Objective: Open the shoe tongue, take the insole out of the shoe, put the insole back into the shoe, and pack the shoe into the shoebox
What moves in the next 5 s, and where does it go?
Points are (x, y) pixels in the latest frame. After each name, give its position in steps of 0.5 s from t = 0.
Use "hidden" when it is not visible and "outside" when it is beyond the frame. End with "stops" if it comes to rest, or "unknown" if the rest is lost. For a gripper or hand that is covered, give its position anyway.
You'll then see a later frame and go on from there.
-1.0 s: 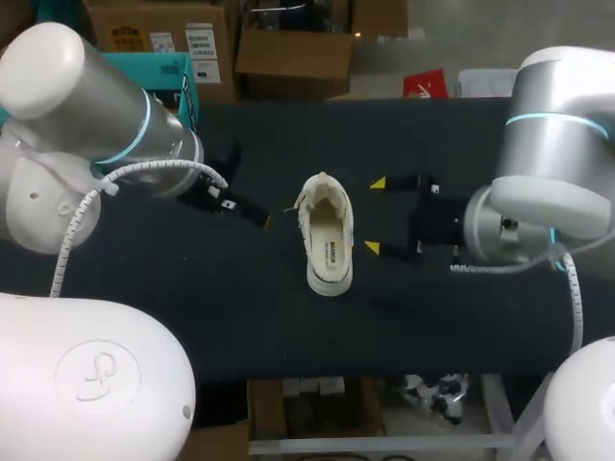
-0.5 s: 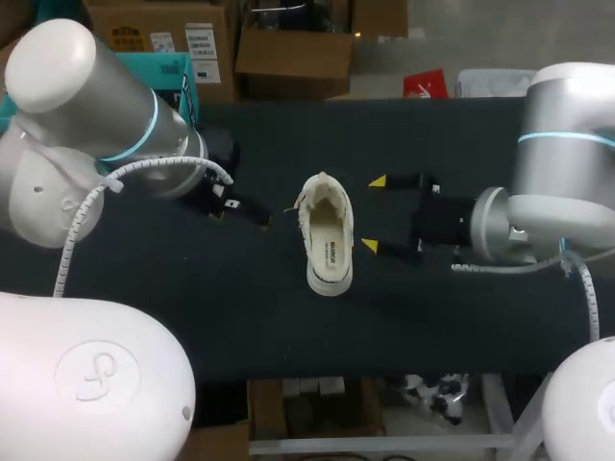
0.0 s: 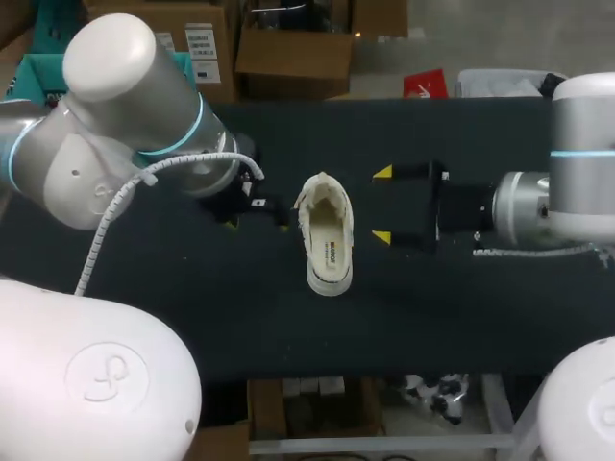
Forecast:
black and white canvas sneaker: (326, 233) (326, 233) (326, 233) (325, 233) (321, 231) (317, 229) (291, 207) (254, 169) (217, 131) (154, 89) (88, 64)
robot's left gripper: (257, 219) (275, 222) (291, 219) (302, 221) (305, 220) (294, 210) (279, 192) (263, 180) (214, 114) (135, 53) (51, 23)
robot's right gripper: (382, 207) (391, 205) (405, 204) (407, 203) (408, 187) (408, 187) (434, 188) (447, 192) (441, 192) (438, 188) (443, 193)

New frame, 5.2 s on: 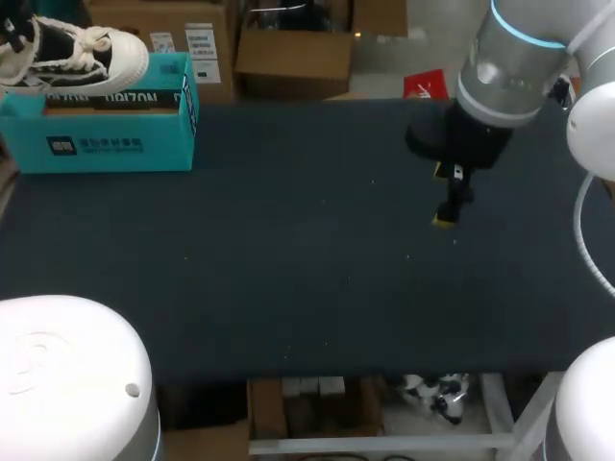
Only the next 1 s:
black and white canvas sneaker: (66, 60) (75, 66) (94, 90)
robot's left gripper: (41, 26) (49, 37) (74, 66)

